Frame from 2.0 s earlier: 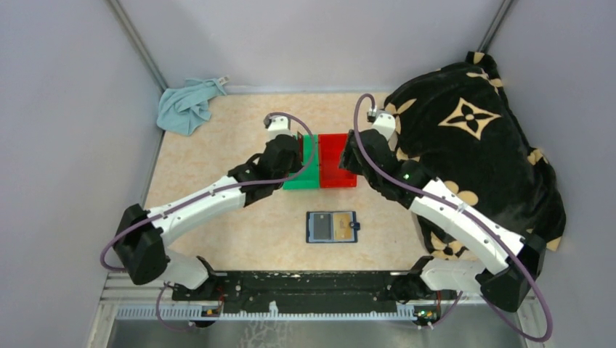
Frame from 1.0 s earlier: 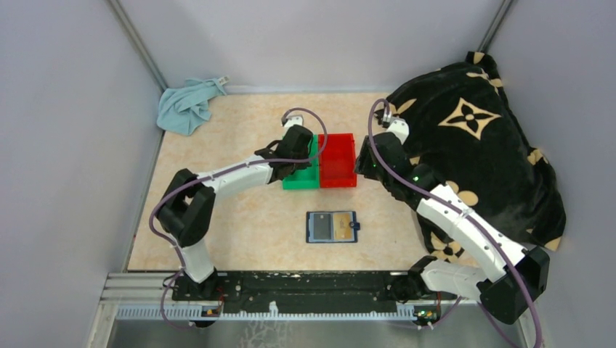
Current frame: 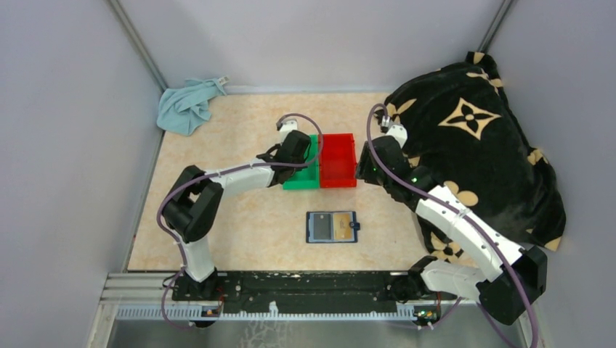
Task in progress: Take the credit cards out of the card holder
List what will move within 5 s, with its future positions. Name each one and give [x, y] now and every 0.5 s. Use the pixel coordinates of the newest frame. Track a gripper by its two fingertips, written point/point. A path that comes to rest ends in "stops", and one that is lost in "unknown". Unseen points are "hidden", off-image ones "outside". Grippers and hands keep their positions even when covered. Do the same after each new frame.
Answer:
robot's left gripper: [296, 159]/[296, 159] [296, 160]/[296, 160] [296, 161]/[297, 160] [294, 156]/[296, 155] [297, 161]/[307, 160] [299, 212]/[299, 212] [291, 217]/[296, 217] [310, 215]/[310, 215] [311, 217]/[331, 220] [314, 218]/[335, 220] [317, 222]/[338, 224]
robot's right gripper: [358, 167]/[370, 170] [358, 169]/[370, 171] [357, 171]/[369, 173] [357, 171]/[368, 173] [357, 182]/[367, 184] [346, 219]/[346, 219] [330, 222]/[341, 221] [348, 213]/[348, 213] [345, 218]/[345, 218] [348, 227]/[348, 227] [353, 223]/[353, 223]

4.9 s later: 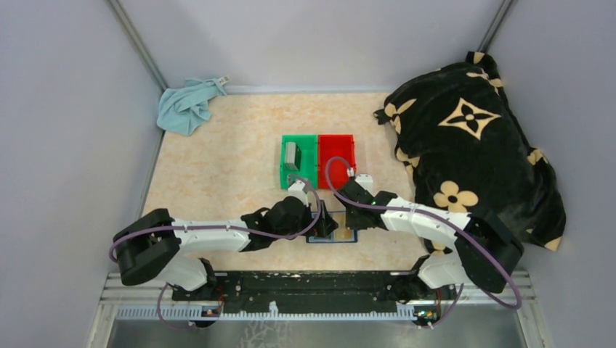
robot's left gripper: [316, 221]/[336, 224] [324, 223]/[344, 225] [325, 224]/[345, 226] [325, 224]/[344, 224] [325, 224]/[344, 224] [329, 226]/[347, 225] [333, 226]/[351, 225] [335, 227]/[351, 224] [335, 226]/[349, 223] [338, 224]/[344, 223] [337, 225]/[337, 225]

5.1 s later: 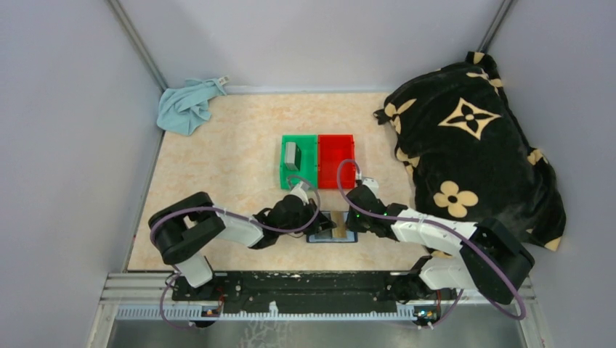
gold credit card: [337, 225] [329, 213] [314, 201] [308, 202] [312, 213] [315, 221] [316, 222] [315, 222] [315, 219] [316, 215] [312, 200]
robot's left gripper: [336, 225]/[336, 225] [328, 216]/[328, 216] [307, 199]/[307, 199] [303, 187]/[303, 187] [306, 220]/[306, 220] stops
robot's right gripper: [346, 225]/[346, 225] [344, 225]/[344, 225] [337, 222]/[337, 222] [323, 205]/[329, 203] [324, 195]/[332, 191] [320, 200]/[327, 194] [319, 209]/[324, 201] [319, 213]/[319, 213] [317, 211]/[317, 211] [320, 206]/[320, 206] [320, 204]/[320, 203]

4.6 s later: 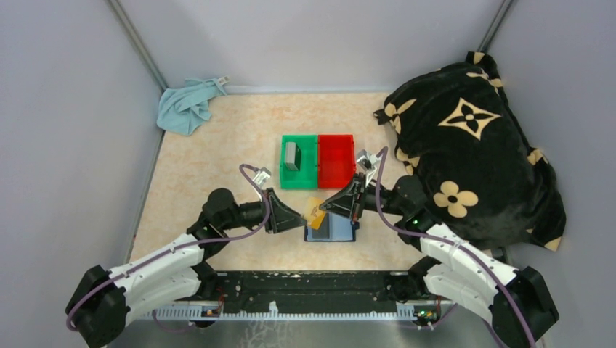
gold credit card: [316, 213] [311, 195] [305, 177] [302, 165] hidden hidden hidden hidden hidden hidden hidden
robot's left gripper: [305, 219]/[306, 221] [305, 217]/[305, 217] [298, 185]/[298, 185] [299, 170]/[299, 170] [303, 162]/[303, 162] [300, 159]/[300, 159] [298, 162]/[298, 162] [298, 162]/[298, 162] [297, 162]/[297, 162] [296, 160]/[296, 160] [294, 158]/[294, 158]
robot's right gripper: [320, 205]/[320, 205] [319, 205]/[323, 196] [331, 192]/[340, 188] [335, 196]/[345, 193] [339, 199]/[349, 196] stops

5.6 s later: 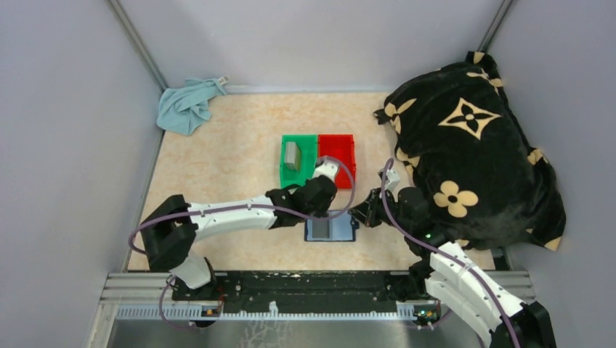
dark blue card holder: [330, 226] [330, 226] [330, 226] [332, 226] [335, 226] [336, 226] [336, 226] [336, 226] [338, 226] [342, 225] [343, 225]
black credit card: [321, 225] [321, 225] [321, 225] [322, 225] [325, 225] [326, 225] [326, 225] [327, 225] [333, 224] [342, 222] [349, 223]
robot's left gripper: [325, 201]/[325, 201] [307, 228]/[307, 228] [309, 228]/[313, 229] [310, 230]/[314, 230] [314, 229]/[318, 229] [321, 229]/[324, 229] [317, 227]/[320, 227] [319, 229]/[322, 229] [325, 229]/[328, 228] [335, 222]/[338, 222] [344, 225]/[346, 225]
robot's right gripper: [349, 210]/[349, 210] [348, 214]/[348, 214] [342, 226]/[342, 226] [343, 226]/[343, 226] [344, 228]/[344, 228] stops

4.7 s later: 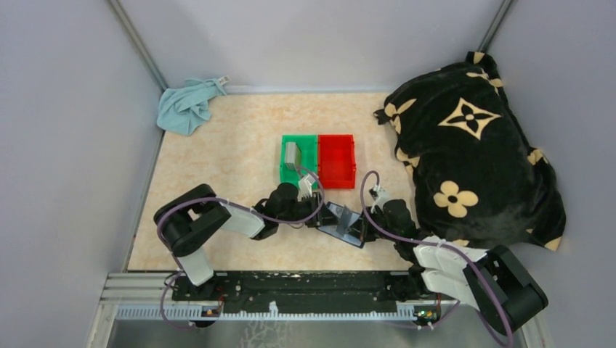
black credit card: [345, 222] [351, 224] [352, 225] [352, 226] [351, 227] [354, 227] [357, 228] stops
robot's left gripper: [339, 222]/[342, 222] [346, 226]/[349, 226] [346, 224]/[348, 224] [325, 213]/[325, 213] [324, 220]/[324, 220] [327, 225]/[327, 225] [345, 232]/[347, 232] [345, 232]/[348, 232] [345, 230]/[353, 231] [348, 230]/[353, 231] [351, 232]/[355, 232]
robot's right gripper: [345, 230]/[345, 230] [349, 230]/[349, 230] [369, 205]/[369, 205] [356, 218]/[361, 219] [351, 224]/[356, 225] [350, 225]/[352, 225] [353, 228]/[353, 228] [358, 230]/[358, 230] stops

